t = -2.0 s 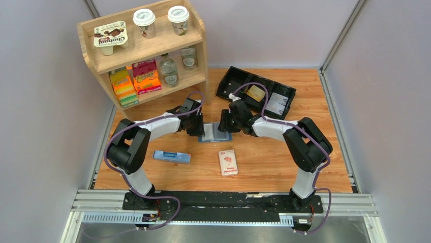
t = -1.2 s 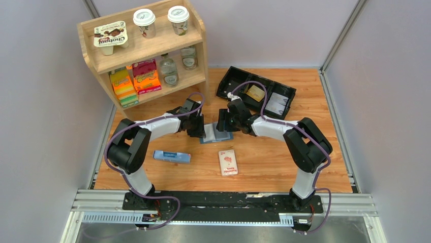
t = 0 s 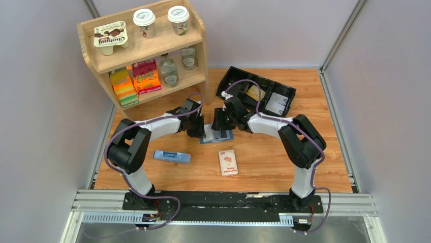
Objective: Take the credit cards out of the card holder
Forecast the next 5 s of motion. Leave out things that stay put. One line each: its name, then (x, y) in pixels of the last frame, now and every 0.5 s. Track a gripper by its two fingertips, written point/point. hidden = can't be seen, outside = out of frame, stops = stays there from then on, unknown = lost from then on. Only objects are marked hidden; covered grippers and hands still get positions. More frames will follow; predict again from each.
robot's left gripper: (203, 137)/(206, 136) (200, 138)/(203, 137) (199, 131)/(202, 130) (204, 128)/(207, 128) (201, 136)/(204, 136) (201, 136)/(203, 136) (201, 137)/(204, 136) (201, 137)/(204, 136) (198, 129)/(201, 129) (210, 125)/(212, 124) (210, 132)/(214, 130)
robot's right gripper: (212, 128)/(220, 127) (203, 131)/(209, 131) (196, 122)/(203, 122) (215, 117)/(225, 116) (216, 128)/(227, 128) (215, 130)/(225, 130) (209, 130)/(221, 129) (200, 129)/(210, 128) (203, 131)/(207, 131) (218, 122)/(219, 123) (221, 125)/(225, 125)

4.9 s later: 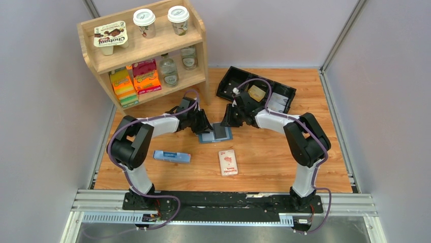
dark grey credit card: (220, 132) (220, 132) (219, 131) (218, 131) (217, 130) (216, 130) (212, 132) (211, 133) stops
robot's left gripper: (210, 132)/(214, 130) (212, 133)/(216, 130) (213, 132)/(215, 131) (213, 130)/(213, 130) (213, 129)/(215, 128) (213, 129)/(213, 129) (206, 133)/(206, 133) stops
robot's right gripper: (221, 124)/(225, 125) (221, 128)/(224, 128) (220, 128)/(223, 128) (219, 127)/(222, 127) (219, 127)/(222, 127) (219, 126)/(222, 127) (218, 125)/(220, 126) (216, 125)/(219, 125) (214, 129)/(216, 129) stops

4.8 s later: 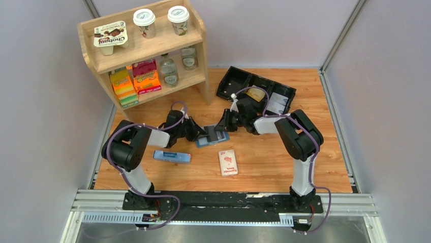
dark grey credit card: (211, 134) (204, 137) (196, 136) (203, 125) (219, 113) (229, 109) (226, 102) (233, 88) stops
robot's left gripper: (208, 134)/(208, 134) (201, 135)/(201, 135) (194, 137)/(194, 137) (201, 121)/(201, 121) (208, 120)/(208, 120) (213, 118)/(213, 118) (199, 114)/(208, 121) (187, 125)/(198, 125) (188, 126)/(199, 126) (191, 123)/(201, 123) (197, 130)/(204, 129)
robot's right gripper: (216, 129)/(217, 129) (216, 128)/(218, 129) (217, 127)/(220, 128) (217, 112)/(226, 116) (218, 105)/(228, 112) (215, 113)/(217, 115) (227, 102)/(227, 102) (236, 89)/(236, 89) (231, 80)/(233, 81) (233, 83)/(244, 87) (224, 112)/(233, 113)

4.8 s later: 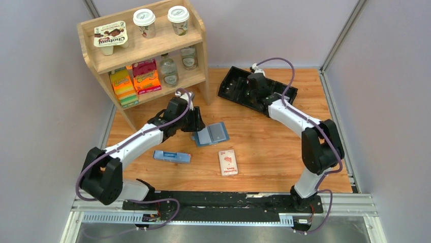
robot's left gripper: (196, 126)/(205, 126) (195, 136)/(201, 136) (195, 140)/(200, 140) (195, 141)/(200, 140) (196, 141)/(200, 140) (198, 141)/(202, 140) (191, 138)/(196, 136) (199, 126)/(203, 124) (207, 132)/(212, 129) (208, 134)/(213, 131) (212, 133)/(215, 131)
robot's right gripper: (231, 95)/(241, 98) (217, 130)/(225, 130) (214, 134)/(222, 133) (215, 135)/(223, 134) (214, 136)/(222, 134) (207, 136)/(215, 134) (201, 139)/(207, 139) (211, 127)/(216, 127) (220, 125)/(223, 125) (219, 129)/(222, 129) (218, 130)/(221, 130)

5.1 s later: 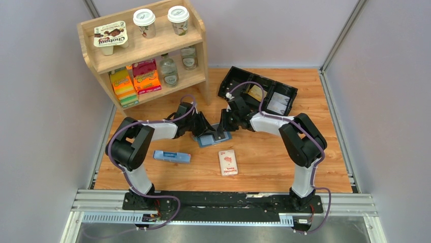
black credit card: (218, 134) (218, 134) (218, 134) (215, 134) (215, 134) (217, 134) (218, 134) (215, 135) (212, 135) (210, 136) (209, 137)
robot's left gripper: (212, 133)/(215, 131) (211, 135)/(214, 133) (213, 134)/(213, 134) (210, 135)/(210, 135) (210, 135)/(210, 134) (209, 135)/(209, 135) (209, 137)/(209, 136) (210, 137)/(211, 136) (211, 135)/(211, 135) (208, 136)/(208, 136) (203, 139)/(203, 139)

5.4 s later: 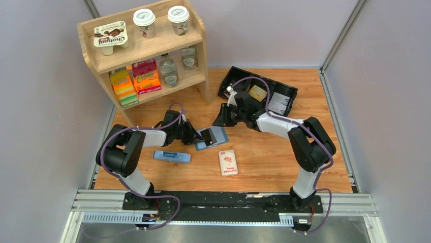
blue card holder: (211, 138) (211, 138) (209, 136) (205, 133) (201, 131) (205, 132) (209, 138) stops
black credit card: (209, 137) (209, 137) (207, 135) (203, 132) (199, 129) (202, 131) (205, 137) stops
robot's left gripper: (204, 139)/(204, 139) (203, 140)/(206, 137) (206, 137)/(207, 136) (202, 136)/(202, 136) (197, 131)/(197, 131) (200, 129)/(200, 129) (203, 135)/(203, 135) (199, 138)/(200, 138) (199, 137)/(202, 136) (200, 138)/(204, 135) (203, 137)/(203, 137)
robot's right gripper: (214, 124)/(216, 124) (215, 134)/(217, 134) (216, 134)/(217, 134) (216, 133)/(217, 134) (215, 122)/(222, 121) (216, 114)/(222, 111) (212, 133)/(215, 133) stops

